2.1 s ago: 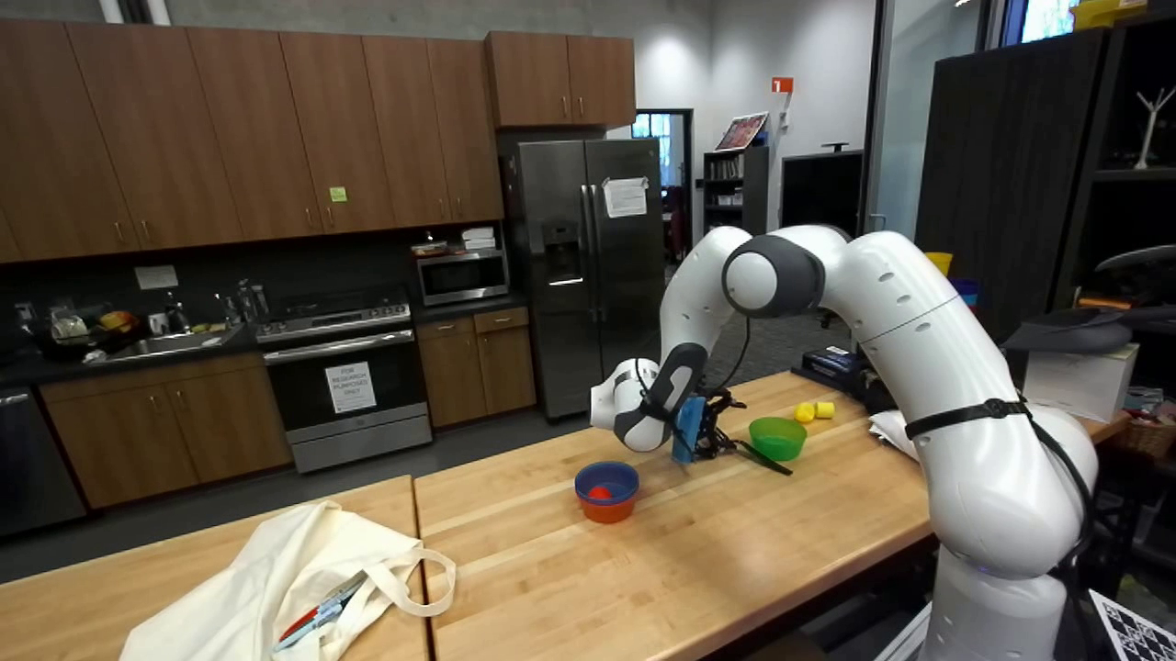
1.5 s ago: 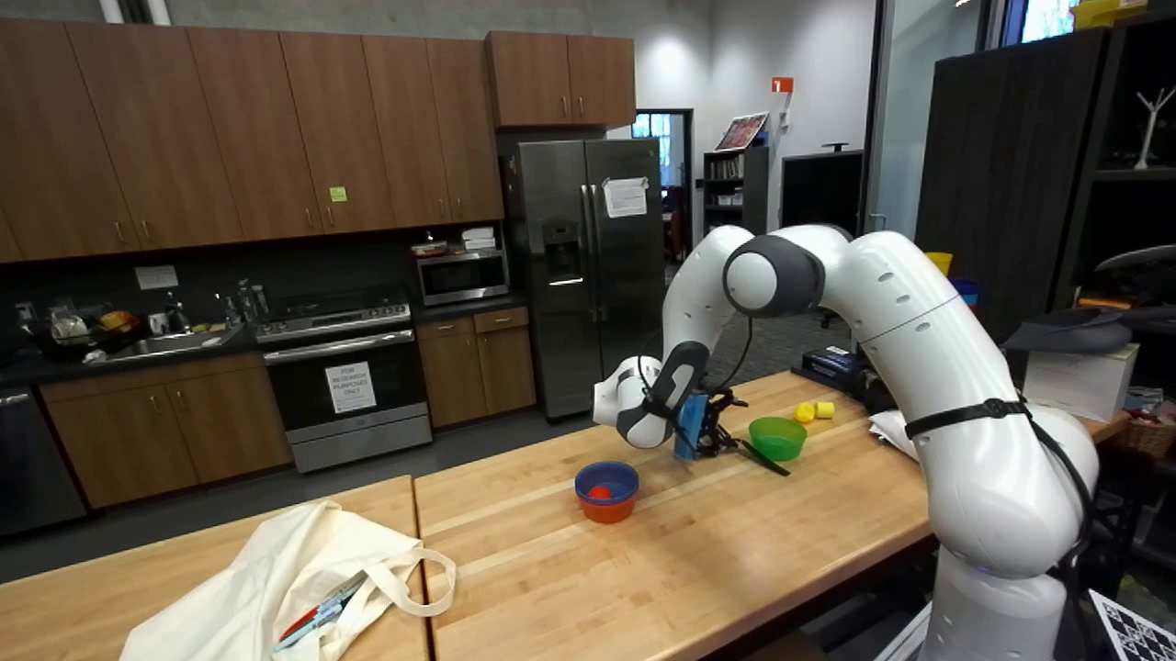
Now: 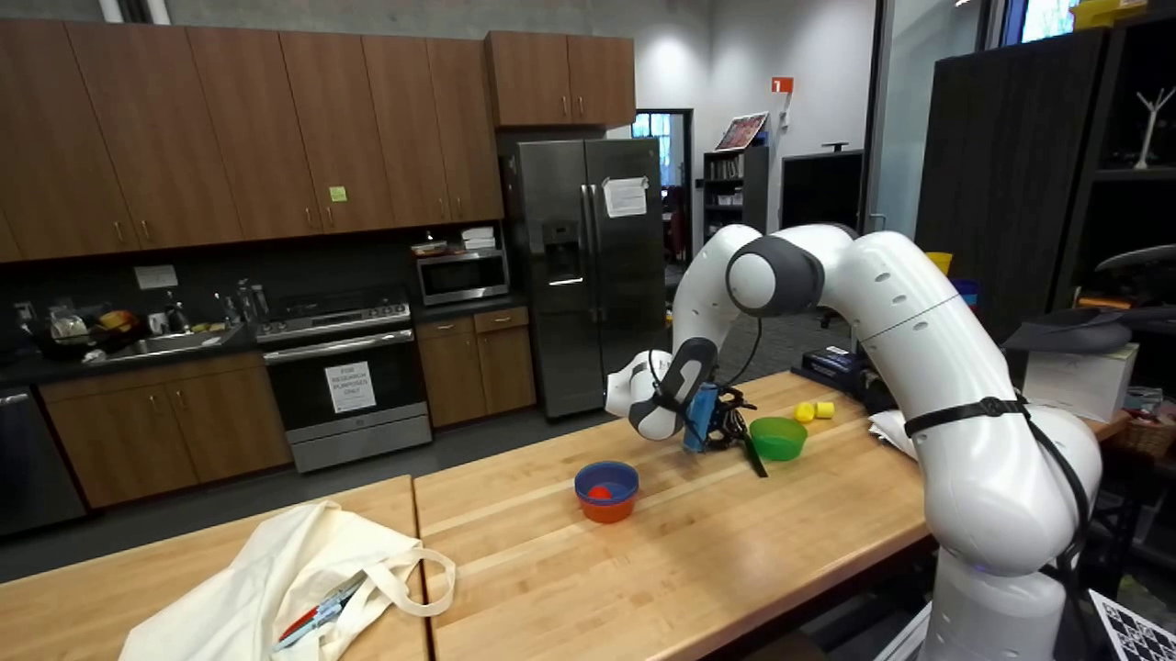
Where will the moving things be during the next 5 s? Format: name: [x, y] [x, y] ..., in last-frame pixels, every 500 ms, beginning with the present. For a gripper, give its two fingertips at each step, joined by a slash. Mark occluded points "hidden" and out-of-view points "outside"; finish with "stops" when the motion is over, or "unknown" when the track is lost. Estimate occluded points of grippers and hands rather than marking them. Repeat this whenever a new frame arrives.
green plastic bowl: [777, 439] [780, 430] [794, 420] [817, 426] [817, 429] [812, 431] [807, 433] [802, 433] stops
gripper: [755, 408]/[747, 437] [755, 424]/[753, 432] [755, 426]/[754, 429] [754, 427]/[753, 430] [730, 435]/[729, 438] [705, 446]/[705, 449] [705, 448]/[704, 451] [701, 431]/[700, 434] stops

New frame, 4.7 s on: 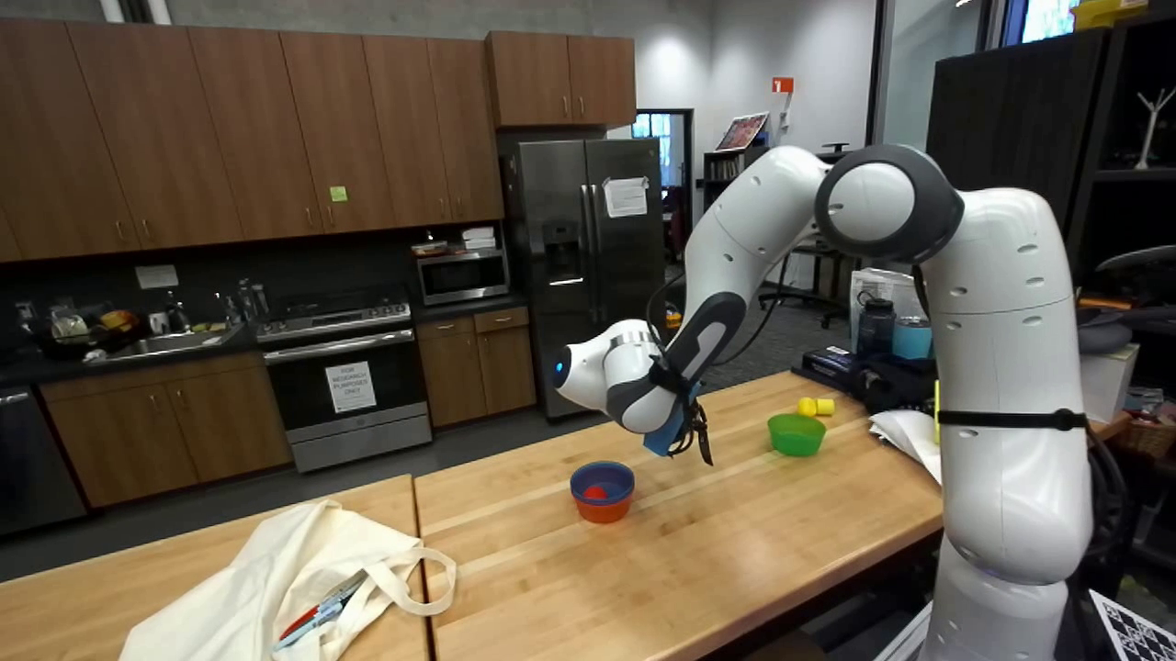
gripper: [702, 426]/[701, 429] [703, 426]/[701, 429] [700, 422]/[698, 425] [696, 418]/[694, 421] [698, 421]/[696, 424] [696, 449]/[695, 453] [697, 453]/[696, 456] [706, 440]/[706, 444] [703, 406]/[703, 410] [704, 388]/[704, 391] [693, 408]/[692, 412]

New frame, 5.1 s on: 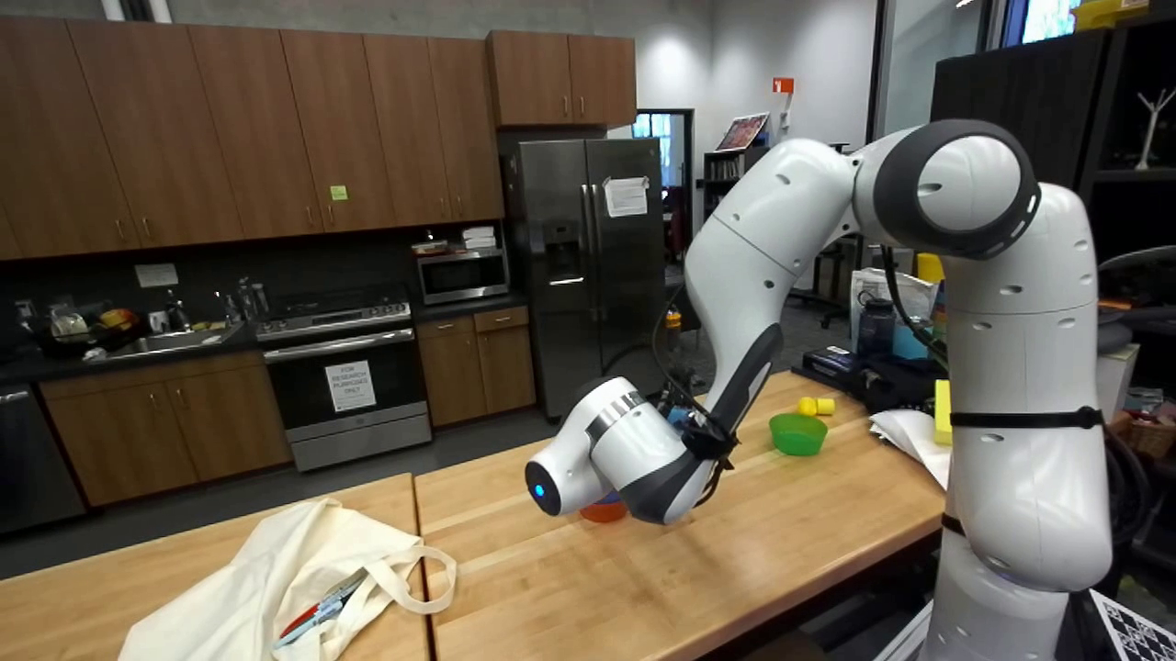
gripper: [691, 412]/[691, 416] [687, 435]/[686, 439] [691, 445]/[690, 449] [702, 405]/[702, 409] [710, 381]/[709, 384] [715, 406]/[714, 409] [711, 429]/[709, 432] [703, 399]/[702, 403] [691, 401]/[691, 405] [659, 432]/[659, 435] [649, 440]/[650, 444]

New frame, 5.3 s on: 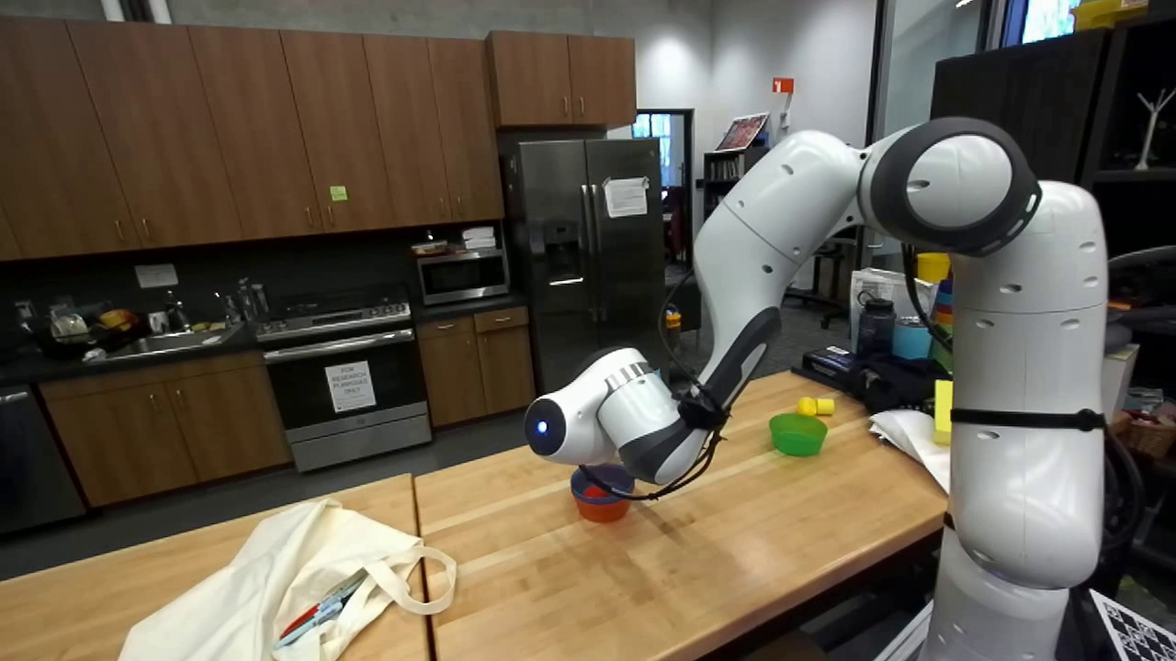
gripper: [650, 440]/[651, 444] [651, 440]/[652, 444] [650, 449]/[651, 453] [650, 456]/[652, 460] [657, 461]/[659, 465] [669, 461]/[671, 465] [675, 456]/[677, 460] [687, 448]/[689, 452] [683, 467]/[683, 472] [678, 474]/[677, 478] [677, 474]/[676, 479]

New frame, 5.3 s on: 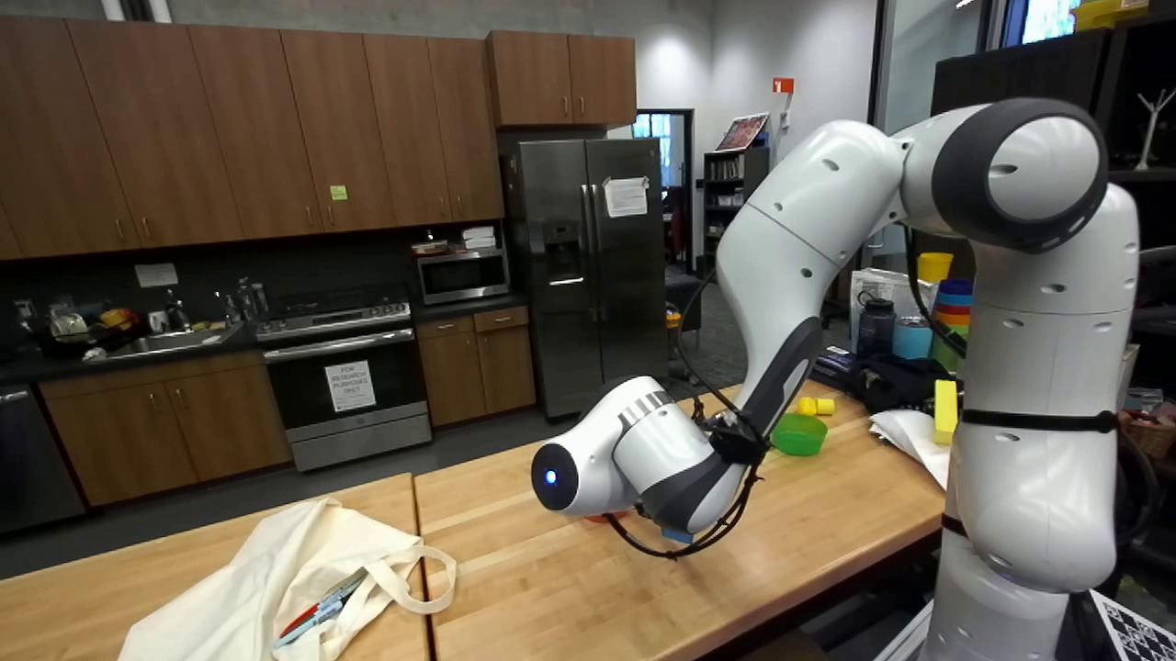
gripper: [676, 473]/[675, 477] [676, 473]/[675, 477] [676, 473]/[675, 477] [676, 473]/[675, 477] [676, 473]/[676, 477] [676, 473]/[676, 477] [676, 473]/[676, 477] [676, 474]/[676, 478] [683, 452]/[684, 457] [667, 432]/[669, 435] [643, 432]/[646, 435]

